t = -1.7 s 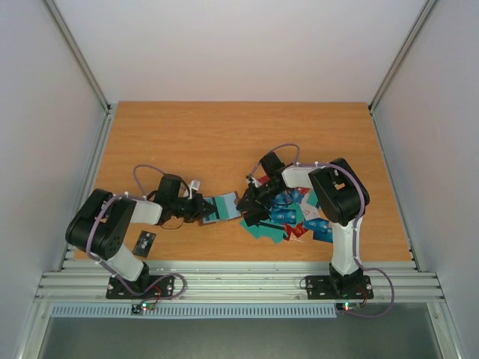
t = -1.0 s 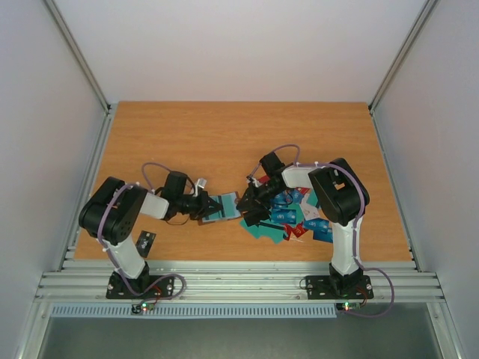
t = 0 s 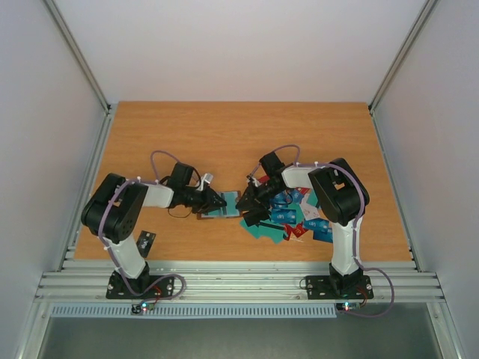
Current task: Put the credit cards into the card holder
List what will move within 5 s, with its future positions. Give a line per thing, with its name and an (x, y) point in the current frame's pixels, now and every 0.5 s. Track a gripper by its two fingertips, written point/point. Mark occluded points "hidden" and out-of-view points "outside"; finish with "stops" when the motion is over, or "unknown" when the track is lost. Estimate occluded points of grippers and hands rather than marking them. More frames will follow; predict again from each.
robot's left gripper: (225, 207)/(227, 205) (219, 207)/(225, 204) (221, 206)/(231, 204) (209, 202)/(228, 200) (182, 212)/(206, 207) (181, 210)/(202, 205) (181, 212)/(202, 207) (181, 212)/(202, 207) (181, 212)/(201, 208) (183, 212)/(200, 208) (193, 209)/(208, 203)
robot's right gripper: (237, 209)/(238, 209) (235, 207)/(237, 207) (233, 202)/(234, 203) (233, 197)/(235, 198) (235, 197)/(243, 198) (232, 200)/(243, 193) (231, 202)/(240, 192) (236, 202)/(244, 190) (243, 198)/(247, 192) (246, 197)/(248, 195) (247, 199)/(247, 199)

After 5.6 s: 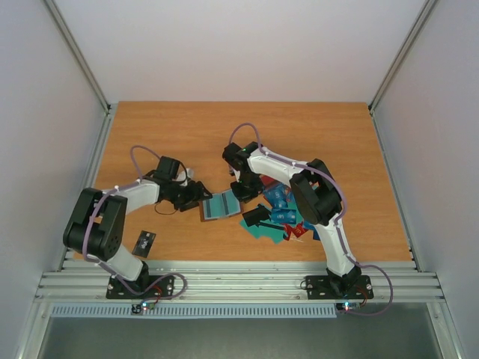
robot's left gripper: (201, 203)/(213, 196) (201, 199)/(213, 192) (212, 194)/(224, 189) (222, 197)/(232, 192) (222, 195)/(224, 195) (216, 203)/(219, 202) (220, 211)/(224, 209) stops
robot's right gripper: (246, 202)/(246, 202) (243, 204)/(243, 204) (240, 205)/(240, 205) (241, 206)/(241, 206) (240, 206)/(240, 206) (240, 207)/(240, 207) (238, 204)/(238, 204) (236, 202)/(236, 202) (228, 203)/(232, 202) (226, 202)/(228, 202) (228, 200)/(228, 200)

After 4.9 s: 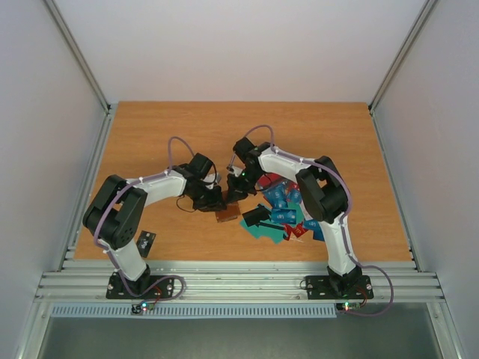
robot's left gripper: (223, 210)/(227, 209) (222, 209)/(227, 209) (222, 209)/(226, 209) (223, 209)/(226, 209) (223, 210)/(226, 209) (223, 210)/(227, 209) (223, 210)/(227, 209) (223, 210)/(227, 209) (223, 210)/(226, 209) (209, 190)/(215, 190) (176, 152)/(194, 152)
robot's right gripper: (227, 202)/(227, 202) (235, 197)/(235, 197) (236, 200)/(236, 200) (233, 203)/(233, 203) (231, 203)/(231, 203) (230, 203)/(230, 203) (230, 204)/(230, 204) (230, 205)/(230, 205) (231, 206)/(231, 206) (235, 187)/(238, 186) (274, 152)/(300, 142)

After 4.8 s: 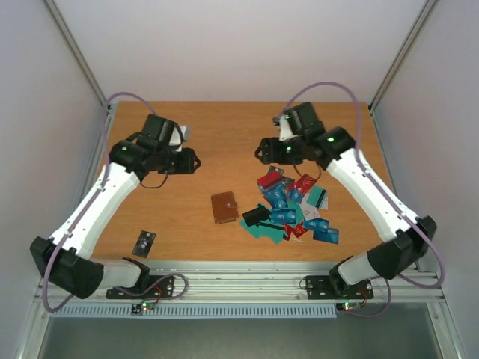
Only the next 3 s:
robot's left gripper: (191, 164)/(201, 164) (157, 141)/(187, 145) (144, 154)/(174, 159) (149, 176)/(177, 183) (144, 167)/(170, 170) (144, 163)/(170, 165) (145, 162)/(170, 164)
robot's right gripper: (256, 159)/(273, 152) (294, 146)/(323, 134) (318, 156)/(351, 145) (310, 191)/(336, 180) (315, 177)/(340, 170) (314, 165)/(340, 158) (313, 167)/(338, 160)

